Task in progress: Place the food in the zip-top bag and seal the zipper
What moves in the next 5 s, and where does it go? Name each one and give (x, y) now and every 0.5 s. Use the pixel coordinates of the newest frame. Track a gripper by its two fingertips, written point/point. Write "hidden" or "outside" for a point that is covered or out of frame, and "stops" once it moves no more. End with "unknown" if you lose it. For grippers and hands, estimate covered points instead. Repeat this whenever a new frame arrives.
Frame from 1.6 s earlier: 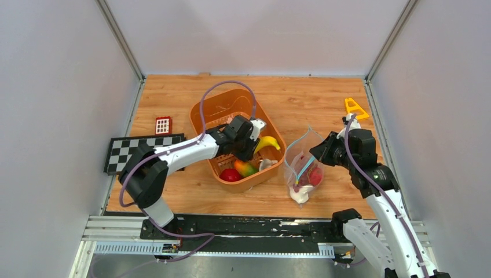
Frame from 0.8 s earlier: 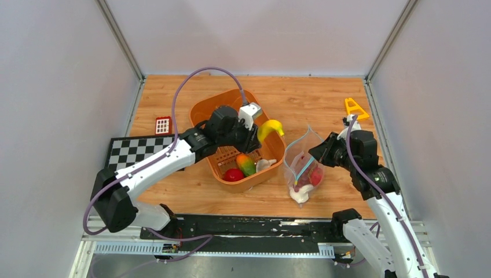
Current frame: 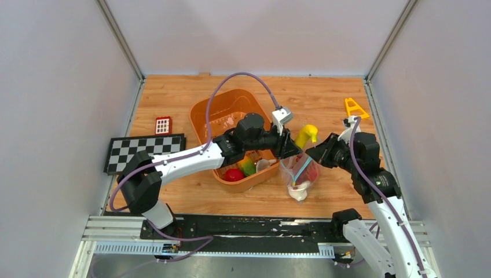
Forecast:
yellow banana: (305, 136) (301, 159) (304, 168) (307, 167) (305, 170) (305, 170) (305, 170) (304, 170) (302, 171) (300, 173) (301, 176)
red apple: (234, 176) (234, 176) (234, 176) (234, 175) (232, 174) (228, 173) (228, 164) (232, 155) (253, 150) (280, 152) (294, 161)
pinkish red peach: (311, 174) (314, 174) (320, 171) (323, 169) (320, 170) (321, 170) (321, 170) (320, 170) (317, 170) (312, 170) (313, 174)
white garlic bulb: (298, 192) (298, 193) (304, 190) (310, 190) (308, 193) (308, 193) (308, 193) (308, 193) (307, 193) (303, 193) (302, 195)
robot's left gripper: (299, 148)/(302, 152) (290, 146)/(300, 158) (275, 133)/(288, 147) (229, 150)/(247, 163) (230, 159)/(246, 172) (232, 164)/(241, 172) (232, 146)/(243, 154) (232, 141)/(244, 147) (260, 128)/(269, 134) (292, 132)/(299, 141) (303, 143)/(310, 154)

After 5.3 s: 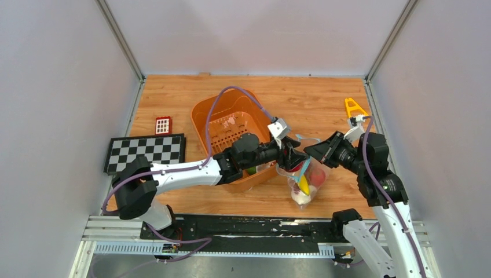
yellow banana: (302, 178) (303, 165) (295, 176) (297, 182) (297, 184) (296, 183) (295, 184) (296, 184) stops
orange plastic basket: (239, 141) (239, 141) (239, 141) (239, 141) (239, 141) (238, 140) (236, 140) (236, 140) (236, 139) (240, 136) (249, 127)
pinkish red peach: (317, 177) (316, 167) (308, 186) (309, 193) (308, 192) (306, 189) stops
white garlic bulb: (302, 197) (302, 184) (285, 197) (285, 201) stops
dark purple food item: (297, 186) (300, 176) (286, 187) stops
robot's left gripper: (301, 145)/(309, 156) (298, 144)/(308, 154) (293, 134)/(304, 145) (297, 140)/(307, 150) (297, 142)/(307, 150) (291, 147)/(305, 158) (291, 146)/(306, 162) (285, 153)/(299, 169) (283, 148)/(291, 156) (284, 156)/(284, 156) (285, 152)/(285, 152)
robot's right gripper: (305, 149)/(305, 149) (304, 150)/(304, 150) (305, 155)/(305, 155) (304, 159)/(304, 159) (301, 159)/(301, 159) (301, 162)/(302, 163) (304, 163)/(304, 163) (306, 164)/(307, 164) (305, 163)/(306, 164) (305, 163)/(306, 163) (307, 156)/(308, 157)

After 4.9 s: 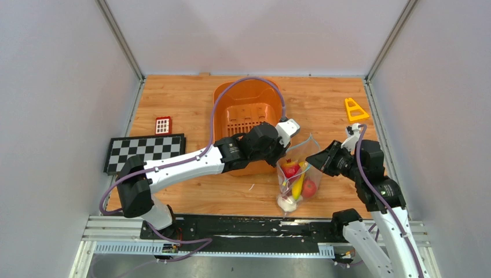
yellow banana: (298, 181) (300, 178) (301, 178) (301, 179) (304, 176) stops
green and orange mango: hidden hidden hidden hidden (253, 150) (253, 150) (249, 152) (245, 152) (241, 148) (242, 142) (255, 144)
pinkish red peach: (308, 188) (309, 184) (309, 184) (310, 184) (313, 179) (316, 175) (316, 178) stops
white garlic bulb: (288, 203) (288, 199) (288, 199) (290, 200) (296, 199) (303, 197) stops
dark purple food item: (288, 188) (288, 184) (288, 184) (289, 186) (293, 186) (298, 184) stops
robot's left gripper: (284, 153)/(284, 153) (286, 152)/(286, 153) (286, 152)/(286, 152) (283, 150)/(286, 152) (257, 122)/(275, 135) (243, 128)/(261, 136) (245, 144)/(261, 152) (245, 146)/(255, 153) (246, 134)/(254, 139) (244, 121)/(253, 126) (266, 121)/(274, 127)
robot's right gripper: (307, 158)/(308, 159) (303, 156)/(305, 157) (301, 157)/(306, 159) (297, 164)/(298, 164) (302, 160)/(303, 160) (307, 158)/(308, 158) (304, 162)/(305, 162) (302, 161)/(303, 161) stops

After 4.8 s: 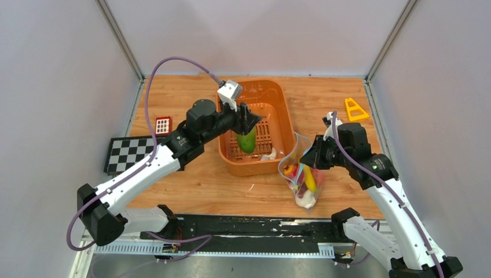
yellow banana: (308, 174) (306, 176) (303, 177) (305, 177) (305, 178) (305, 178) (305, 178) (302, 180) (300, 182) (305, 179) (315, 178)
red apple: (292, 170) hidden hidden hidden hidden hidden hidden (286, 171) (287, 174) (290, 166) (301, 164)
green and orange mango: (246, 140) (265, 150) (284, 160) (285, 166) (286, 167) (287, 167) (287, 163) (292, 154) (298, 157) (305, 158) (315, 155)
pinkish red peach: (316, 178) (314, 179) (312, 180) (314, 180) (314, 181) (314, 181) (313, 181) (310, 185) (308, 189) (314, 183) (323, 186)
white garlic bulb: (305, 200) (301, 200) (297, 201) (301, 202) (302, 202) (302, 202) (300, 202) (293, 202) (288, 203) (294, 199) (300, 196)
dark purple food item: (300, 187) (297, 187) (293, 188) (296, 189) (297, 189) (297, 190) (295, 189) (291, 189) (288, 189) (293, 186) (304, 178)
robot's left gripper: (253, 112)/(262, 118) (275, 124)/(283, 130) (287, 130)/(296, 136) (285, 132)/(302, 143) (280, 133)/(297, 150) (278, 150)/(290, 166) (280, 154)/(287, 164) (285, 141)/(294, 149) (287, 146)/(301, 158) (266, 127)/(283, 142) (242, 124)/(261, 134)
robot's right gripper: (301, 159)/(302, 159) (301, 158)/(302, 158) (300, 160)/(300, 160) (300, 160)/(301, 160) (299, 161)/(300, 161) (299, 161)/(300, 161) (299, 161)/(300, 161) (297, 159)/(298, 159) (298, 158)/(298, 159) (304, 158)/(305, 158) (313, 151)/(314, 150)

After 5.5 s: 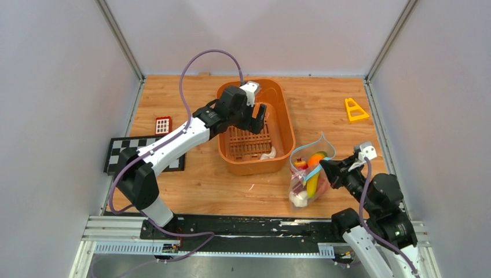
yellow banana: (313, 180) (316, 179) (319, 178) (321, 177) (322, 177) (322, 177) (322, 177) (322, 177) (322, 177) (322, 176) (313, 169)
red apple: (301, 165) (304, 163) (308, 161) (311, 160) (312, 160) (312, 160) (312, 160) (312, 160) (312, 160) (312, 159) (298, 154)
green and orange mango: (317, 159) (320, 159) (323, 158) (323, 158) (323, 157) (323, 157) (323, 157) (323, 157) (323, 157) (323, 156) (312, 149)
white garlic bulb: (269, 154) (269, 154) (268, 154) (268, 154) (265, 154) (264, 154) (262, 154) (260, 154) (241, 134) (231, 117) (238, 102)
orange plastic basket: (255, 127) (255, 127) (255, 127) (255, 126) (252, 125) (251, 125) (251, 125) (251, 125) (243, 118) (238, 114) (238, 114)
clear zip-top bag with blue zipper: (311, 172) (314, 170) (317, 169) (318, 169) (318, 168) (318, 168) (318, 167) (318, 167) (318, 167) (318, 166) (307, 160)
pinkish red peach: (321, 184) (324, 185) (326, 185) (328, 186) (330, 185) (330, 185) (330, 185) (330, 185) (330, 185) (330, 184) (321, 174)
white garlic bulb: (299, 198) (302, 196) (304, 193) (306, 192) (306, 191) (306, 191) (305, 191) (305, 191) (306, 191) (306, 190) (299, 186)
dark purple food item: (300, 184) (303, 182) (306, 180) (309, 178) (311, 177) (311, 177) (311, 177) (311, 177) (311, 177) (310, 175) (300, 173)
robot's left gripper: (244, 119)/(263, 126) (241, 140)/(259, 146) (239, 147)/(257, 153) (238, 150)/(248, 155) (228, 127)/(233, 128) (253, 129)/(265, 132) (258, 154)/(272, 161) (262, 157)/(268, 160) (240, 130)/(242, 131) (229, 118)/(231, 118) (240, 98)/(243, 98)
robot's right gripper: (321, 160)/(322, 160) (328, 157)/(329, 157) (327, 155)/(328, 155) (327, 153)/(328, 153) (329, 152)/(330, 152) (328, 151)/(329, 151) (327, 151)/(328, 151) (326, 151)/(327, 151) (327, 151)/(328, 151) (327, 151)/(328, 151) (315, 142)/(316, 142)

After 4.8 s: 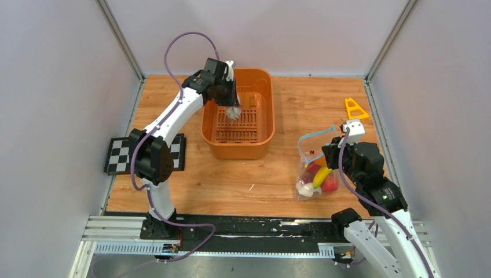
yellow banana: (322, 174) (305, 167) (304, 187) (299, 188) (298, 191) (301, 196) (301, 191) (296, 195) (285, 193) (284, 197) (280, 196)
red apple: (311, 157) (287, 154) (292, 172) hidden hidden hidden hidden hidden hidden hidden hidden
green and orange mango: (323, 155) (303, 146) (306, 168) (300, 168) (297, 171) (303, 178) (303, 172) (295, 176) (273, 172) (268, 182) (262, 182)
white garlic bulb: (233, 111) (244, 99) (267, 142) (279, 153) (289, 162) (293, 164) (289, 166) (279, 174) (261, 182) (259, 193) (255, 196)
clear zip-top bag with blue zipper: (318, 164) (297, 158) (299, 178) (294, 180) (292, 183) (297, 186) (295, 182) (291, 187) (272, 190) (272, 197) (269, 199)
pinkish red peach: (330, 184) (312, 169) (311, 196) (307, 195) (306, 197) (309, 205) (311, 197) (306, 199) (289, 192) (290, 195) (286, 195)
white garlic bulb: (306, 189) (293, 186) (289, 205) (285, 207) (284, 210) (286, 213) (287, 208) (286, 215) (281, 218) (288, 220) (286, 219)
dark purple food item: (310, 174) (290, 174) (291, 191) (286, 194) (284, 197) (288, 199) (288, 195) (284, 201) (274, 207) (277, 212) (275, 213)
robot's left gripper: (236, 105)/(238, 105) (249, 90)/(251, 91) (269, 144)/(271, 145) (286, 156)/(288, 158) (289, 160)/(297, 168) (280, 154)/(294, 168) (263, 167)/(277, 175) (251, 152)/(270, 162) (228, 140)/(248, 152) (233, 154)/(247, 172) (249, 161)/(256, 179)
robot's right gripper: (323, 147)/(324, 147) (307, 147)/(307, 147) (302, 162)/(303, 162) (298, 168)/(298, 168) (298, 171)/(299, 170) (300, 171)/(301, 170) (300, 168)/(300, 168) (290, 173)/(290, 172) (281, 175)/(281, 175) (273, 184)/(273, 184) (268, 187)/(268, 186)

